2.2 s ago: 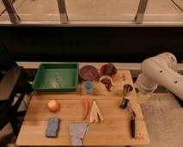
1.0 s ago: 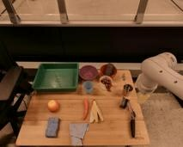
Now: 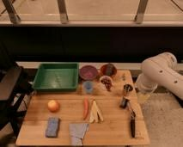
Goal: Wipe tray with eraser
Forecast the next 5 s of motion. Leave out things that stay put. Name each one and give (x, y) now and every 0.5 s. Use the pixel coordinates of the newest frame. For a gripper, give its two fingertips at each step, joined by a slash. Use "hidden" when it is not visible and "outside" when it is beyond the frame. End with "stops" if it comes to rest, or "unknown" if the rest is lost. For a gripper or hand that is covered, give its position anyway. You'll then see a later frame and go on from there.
robot's right gripper: (140, 105)/(136, 88) (135, 95)/(137, 80) (127, 85)/(137, 76) (127, 82)/(138, 74) (124, 71)/(140, 70) (119, 66)/(135, 65) (114, 63)/(129, 62) (114, 63)/(129, 62) (110, 67)/(123, 67) (106, 68)/(119, 69) (104, 66)/(116, 67)

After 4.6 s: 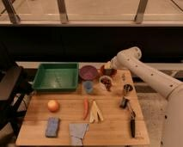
dark rectangular eraser: (108, 70) (108, 70) (108, 70) (109, 70) (109, 70) (107, 69) (106, 67) (101, 61) (87, 60) (79, 61) (73, 62)
robot's right gripper: (106, 68)/(119, 69) (104, 66)/(116, 67) (105, 65)/(117, 66) (105, 64)/(117, 65) (106, 65)/(116, 67) (109, 66)/(111, 67) (111, 62)/(112, 62) (107, 55)/(108, 55) (93, 54)/(93, 54) (82, 56)/(83, 56) (79, 56)/(80, 56)

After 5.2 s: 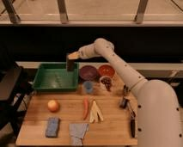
dark rectangular eraser: (70, 62) (59, 65) (59, 65) (60, 70) (63, 75) (67, 77) (67, 75) (59, 72) (57, 76) (65, 75) (61, 72)
robot's right gripper: (75, 57)/(76, 57) (62, 59)/(63, 59) (62, 59)/(63, 59) (63, 64)/(63, 63) (65, 69)/(66, 69) (68, 72)/(69, 72) (69, 68)/(70, 68) (59, 66)/(59, 65) (56, 70)/(57, 70) (69, 69)/(69, 69) (70, 65)/(71, 65)

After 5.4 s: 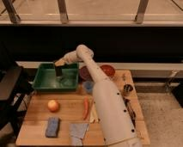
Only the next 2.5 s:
dark rectangular eraser: (58, 69) (51, 70) (59, 76) (70, 76) (67, 73) (54, 74)
robot's right gripper: (60, 63)/(60, 62) (52, 63)/(53, 63) (61, 70)/(61, 70) (72, 70)/(72, 69) (67, 66)/(68, 66) (56, 68)/(56, 67)

